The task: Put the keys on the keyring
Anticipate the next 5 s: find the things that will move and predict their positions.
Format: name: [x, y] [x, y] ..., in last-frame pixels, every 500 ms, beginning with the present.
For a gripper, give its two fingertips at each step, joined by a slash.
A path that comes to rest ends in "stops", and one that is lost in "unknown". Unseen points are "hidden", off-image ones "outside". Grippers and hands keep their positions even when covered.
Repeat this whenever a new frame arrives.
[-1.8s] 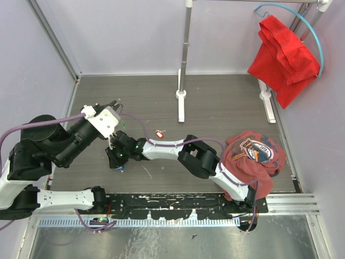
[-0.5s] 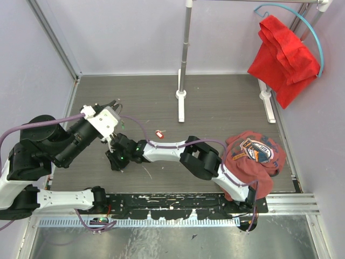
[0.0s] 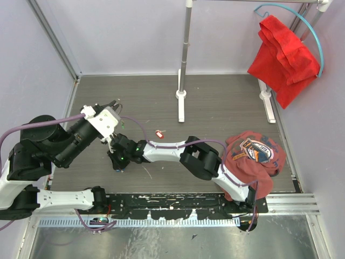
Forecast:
key with blue tag: [119, 169] hidden [163, 144] [173, 139] [176, 136] [173, 140] [170, 142] [169, 143] [167, 141] [166, 146] [166, 153]
wire keyring with keys: [119, 114] [120, 116] [135, 119] [144, 130] [154, 141] [159, 147] [163, 150] [164, 151] [163, 153] [163, 156] [162, 159]
robot's left gripper: [118, 103]/[118, 103] [119, 103]/[119, 103] [136, 112]/[136, 112] [146, 119]/[146, 119] [158, 132]/[158, 132] [164, 140]/[164, 140] [167, 145]/[167, 145] [168, 145]/[168, 145] [167, 147]/[167, 147] [166, 149]/[166, 149] [166, 154]/[166, 154]
robot's right gripper: [115, 168]/[115, 168] [130, 163]/[130, 163] [163, 138]/[163, 138] [174, 132]/[174, 132] [177, 128]/[177, 128] [172, 134]/[172, 134] [170, 135]/[170, 135] [168, 139]/[168, 139] [166, 143]/[166, 143] [167, 146]/[167, 146] [166, 150]/[166, 150]

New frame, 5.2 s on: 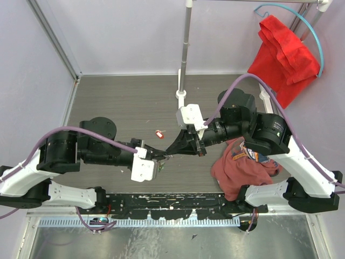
key with blue tag: [167, 155] [166, 158] [166, 159] [169, 159] [178, 152] [178, 130] [177, 123] [174, 124] [170, 124] [167, 122] [168, 123]
wire keyring with keys: [162, 161] [161, 163] [161, 163] [161, 162] [161, 149] [159, 132] [151, 122] [148, 116] [148, 113] stops
robot's left gripper: [166, 155]/[166, 155] [165, 157]/[165, 157] [165, 157]/[165, 157] [164, 157]/[164, 157] [164, 144]/[164, 144] [161, 128]/[161, 128] [161, 117]/[161, 117] [157, 111]/[157, 111] [159, 109]/[159, 109] [159, 110]/[159, 110] [162, 112]/[162, 112]
robot's right gripper: [166, 152]/[166, 152] [165, 155]/[165, 155] [166, 157]/[166, 157] [168, 156]/[168, 156] [179, 149]/[179, 149] [181, 122]/[181, 122] [184, 113]/[184, 113] [175, 117]/[175, 117] [168, 117]/[168, 117] [168, 114]/[168, 114] [167, 112]/[167, 112]

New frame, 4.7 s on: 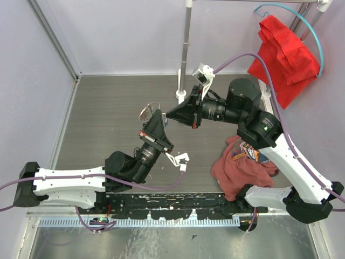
key with blue tag: [166, 121] [169, 124] [171, 125] [172, 126] [172, 125] [173, 124] [174, 124] [173, 122] stops
wire keyring with keys: [150, 113] [151, 114] [151, 115] [153, 116] [154, 116] [154, 116] stops
robot's left gripper: [160, 110]/[160, 110] [162, 112]/[162, 112] [163, 112]/[163, 112] [164, 113]/[164, 113] [165, 112]/[165, 112] [165, 113]/[165, 113] [166, 113]/[166, 113] stops
robot's right gripper: [167, 114]/[167, 114] [167, 111]/[167, 111] [167, 112]/[167, 112] [169, 113]/[169, 113] [171, 115]/[171, 115] [172, 115]/[172, 115] [173, 114]/[173, 114] [174, 116]/[174, 116] [174, 115]/[174, 115] stops

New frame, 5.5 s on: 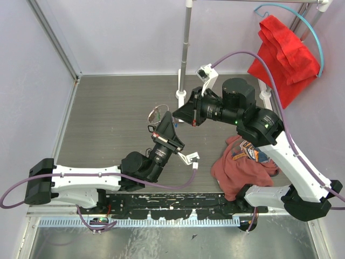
key with blue tag: [175, 122] [174, 121] [176, 121] [188, 123] [189, 145] [187, 163] stops
wire keyring with keys: [157, 115] [157, 115] [158, 115] [156, 117] [150, 119] [149, 121] [152, 125] [151, 132] [159, 136] [161, 137] [162, 138]
robot's left gripper: [169, 112]/[169, 112] [169, 112]/[169, 112] [169, 112]/[169, 112] [168, 112]/[168, 112] [149, 109]/[149, 109] [149, 116]/[149, 116] [151, 119]/[151, 119] [150, 121]/[150, 121] [162, 129]/[162, 129] [165, 131]/[165, 131] [165, 131]/[165, 131]
robot's right gripper: [174, 113]/[174, 113] [174, 113]/[174, 113] [178, 116]/[178, 116] [189, 115]/[189, 115] [190, 141]/[190, 141] [187, 159]/[187, 159] [178, 149]/[183, 147] [182, 112]/[188, 107] [172, 118]/[176, 114] [164, 129]/[167, 126] [165, 128]/[165, 128]

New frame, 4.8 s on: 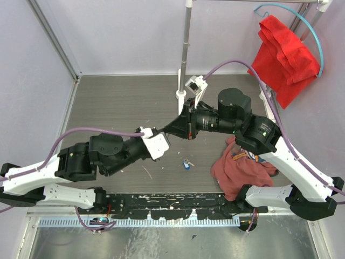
robot's left gripper: [165, 131]/[165, 131] [163, 127]/[165, 131] [160, 125]/[163, 130] [161, 125]/[163, 128] [163, 127]/[163, 127] stops
robot's right gripper: [164, 128]/[165, 127] [165, 126]/[165, 126] [164, 125]/[164, 125] [163, 124]/[163, 124] [163, 124]/[163, 124] [169, 122]/[172, 119] [166, 124]/[169, 121] [165, 126]/[167, 124] stops

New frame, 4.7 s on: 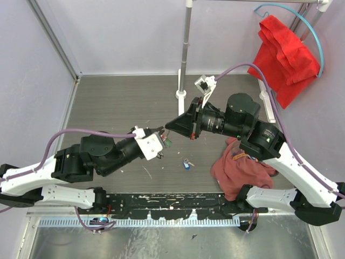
key with blue tag: [188, 164] [188, 164] [188, 164] [188, 164] [188, 164] [188, 164] [188, 164] [188, 164] [186, 157] [184, 144] [182, 132]
robot's left gripper: [164, 129]/[164, 129] [164, 128]/[164, 128] [164, 129]/[164, 129] [162, 127]/[162, 127] [161, 126]/[161, 126] [158, 127]/[158, 127] [158, 127]/[158, 127] [158, 127]/[158, 127] [157, 126]/[157, 126] [159, 129]/[159, 129] [163, 134]/[163, 134]
robot's right gripper: [166, 125]/[166, 125] [166, 125]/[166, 125] [168, 124]/[171, 120] [187, 127]/[194, 125] [185, 160]/[191, 156] [184, 162]/[188, 159] [184, 162]/[186, 159] [184, 161]/[185, 160] [184, 156]/[184, 156] [185, 136]/[185, 136] [182, 124]/[182, 124]

